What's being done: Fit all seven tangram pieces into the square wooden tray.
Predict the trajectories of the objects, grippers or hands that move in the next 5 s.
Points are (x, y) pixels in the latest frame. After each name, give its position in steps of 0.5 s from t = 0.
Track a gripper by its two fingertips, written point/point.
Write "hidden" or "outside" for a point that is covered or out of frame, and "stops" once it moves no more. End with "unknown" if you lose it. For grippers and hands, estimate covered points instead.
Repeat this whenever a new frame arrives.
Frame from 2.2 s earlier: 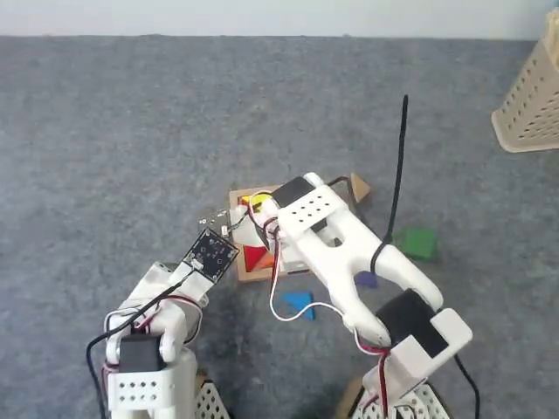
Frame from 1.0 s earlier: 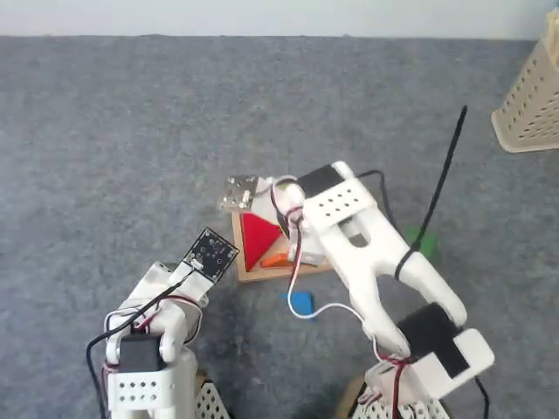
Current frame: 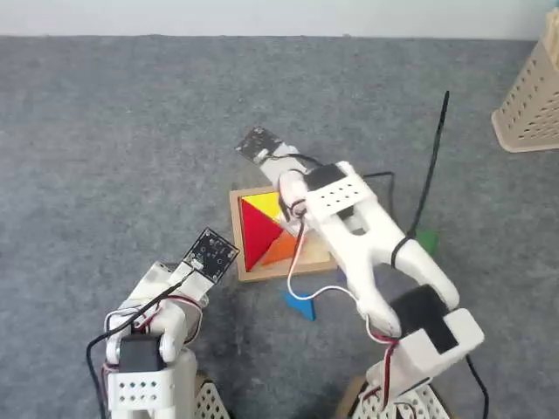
orange parallelogram: (280, 249) (283, 253) (278, 259) (276, 259) hidden (275, 259) stops
right gripper: (299, 230)/(302, 224) (292, 246)/(296, 241) (284, 255)/(288, 250) (278, 271)/(281, 266) (260, 277)/(264, 271) (265, 257)/(268, 251) (330, 213)/(335, 209) (394, 226)/(399, 222) (383, 201)/(390, 195) (362, 184)/(375, 175) (352, 188)/(366, 178)

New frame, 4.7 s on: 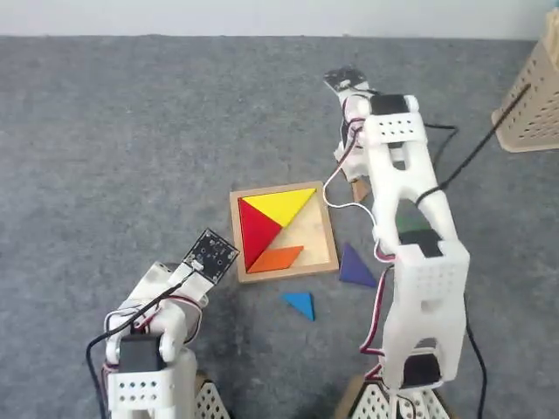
small tan triangle: (359, 189) (359, 189) (339, 196) (318, 204) (302, 217) (288, 233) (282, 240) stops
right gripper: (351, 179)/(367, 169) (353, 195)/(366, 184) (333, 202)/(345, 191) (314, 209)/(324, 199) (298, 223)/(307, 211) (287, 238)/(291, 225) (287, 242)/(289, 229) (294, 238)/(298, 226) (302, 235)/(307, 224) (296, 240)/(301, 232) (289, 236)/(294, 228)

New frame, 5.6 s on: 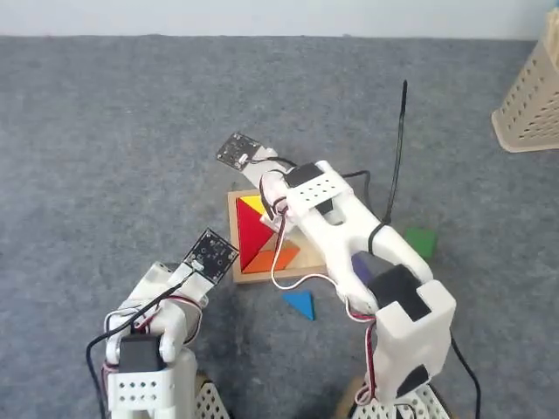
green square: (420, 244) (420, 244) (420, 244) (420, 244) (420, 244) (419, 242) hidden hidden hidden (307, 230) (307, 230)
right gripper: (279, 230)/(285, 223) (329, 235)/(337, 228) (378, 241)/(390, 233) (405, 244)/(424, 236) (402, 246)/(430, 238) (400, 245)/(433, 237) (370, 242)/(399, 231) (324, 240)/(348, 223) (297, 240)/(318, 218) stops

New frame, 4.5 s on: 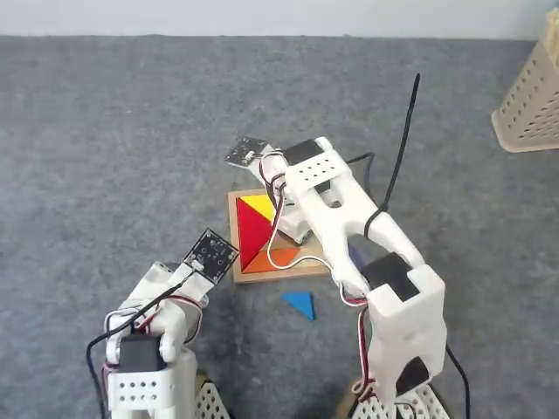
right gripper: (298, 242)/(317, 218) (297, 242)/(316, 218) (291, 243)/(310, 218) (290, 243)/(308, 218) (289, 243)/(310, 215) (316, 234)/(336, 212) (345, 266)/(365, 247) (343, 271)/(362, 251) (302, 321)/(320, 299) (298, 323)/(315, 299) (296, 321)/(312, 296)

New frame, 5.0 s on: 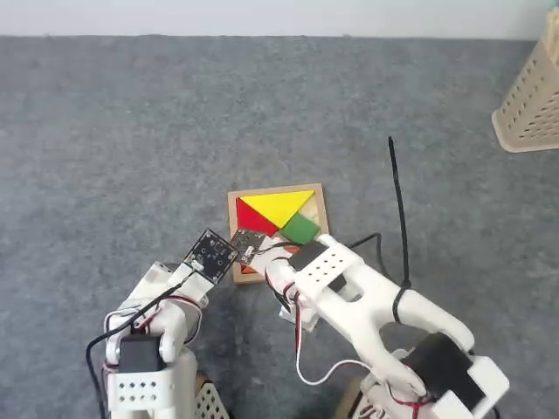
green square: (300, 231) (300, 231) (300, 231) (300, 231) (300, 231) hidden hidden hidden (300, 218) hidden hidden
small blue triangle: hidden hidden hidden hidden (292, 295) (292, 295) (295, 294) (310, 287) (326, 281) (327, 282) (330, 280)
purple triangle: hidden hidden hidden hidden (355, 269) (355, 269) hidden hidden (368, 270) hidden hidden
right gripper: (296, 321)/(312, 296) (296, 316)/(308, 293) (296, 311)/(304, 290) (299, 305)/(304, 286) (304, 298)/(313, 278) (284, 289)/(300, 272) (285, 291)/(304, 275) (310, 268)/(328, 253) (335, 244)/(353, 230) (327, 271)/(342, 255) (324, 288)/(336, 271)

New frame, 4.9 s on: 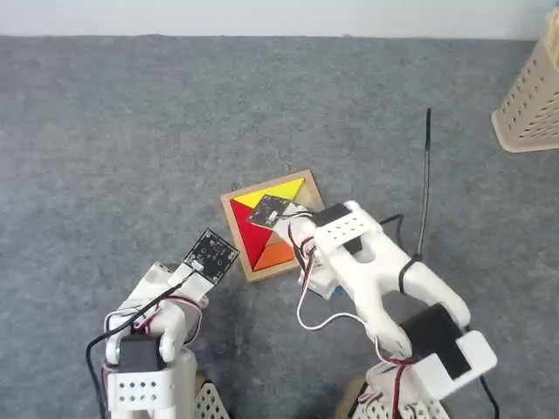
small blue triangle: (328, 283) (341, 269) (324, 225) (304, 184) (305, 185) (307, 186) (310, 189) (313, 192) (310, 192) (304, 195) (304, 195)
right gripper: (321, 292)/(334, 274) (333, 273)/(346, 261) (316, 227)/(330, 217) (297, 184)/(311, 176) (298, 185)/(312, 177) (299, 187)/(313, 178) (302, 190)/(316, 181) (306, 194)/(319, 184) (301, 193)/(316, 183) (289, 196)/(303, 185) (286, 200)/(299, 189)

